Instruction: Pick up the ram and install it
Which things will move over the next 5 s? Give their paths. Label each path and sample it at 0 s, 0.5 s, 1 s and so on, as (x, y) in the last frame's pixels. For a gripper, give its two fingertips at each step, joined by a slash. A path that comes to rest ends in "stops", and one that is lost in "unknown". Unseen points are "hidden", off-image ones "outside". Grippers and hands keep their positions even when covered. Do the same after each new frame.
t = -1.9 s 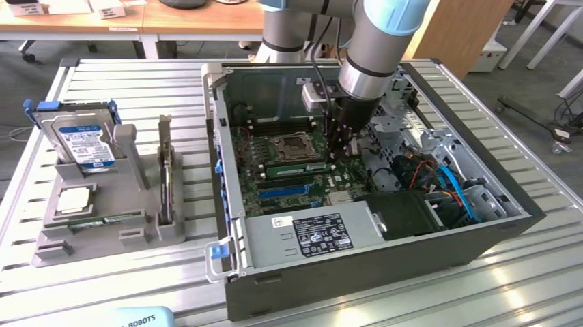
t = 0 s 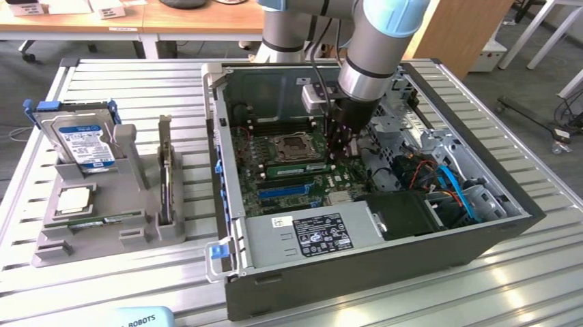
gripper: (329, 162)/(329, 162) (329, 162)/(329, 162) (329, 162)/(329, 162) (329, 162)/(329, 162) (329, 162)/(329, 162) (329, 162)/(329, 162) (331, 155)/(331, 155) (331, 155)/(331, 155) (324, 156)/(324, 156) (316, 156)/(316, 156) (308, 157)/(308, 157)

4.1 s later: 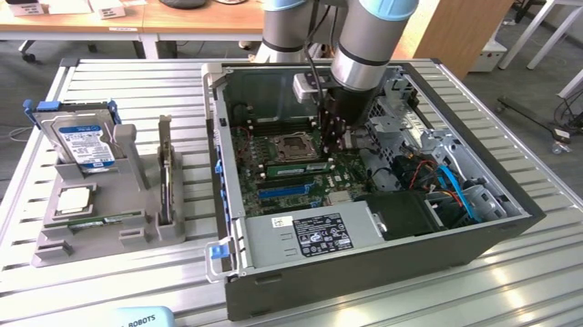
gripper: (322, 156)/(322, 156) (314, 157)/(314, 157) (307, 157)/(307, 157) (299, 158)/(299, 158) (293, 159)/(293, 159) (287, 159)/(288, 159) stops

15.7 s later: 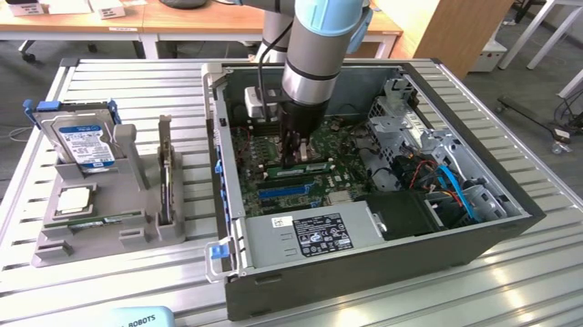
gripper: (286, 166)/(286, 166) (287, 163)/(287, 163) (287, 159)/(287, 159) (288, 155)/(288, 155) (289, 153)/(289, 153) (289, 153)/(289, 153) (292, 152)/(292, 152) (299, 152)/(299, 152) (305, 151)/(305, 151) stops

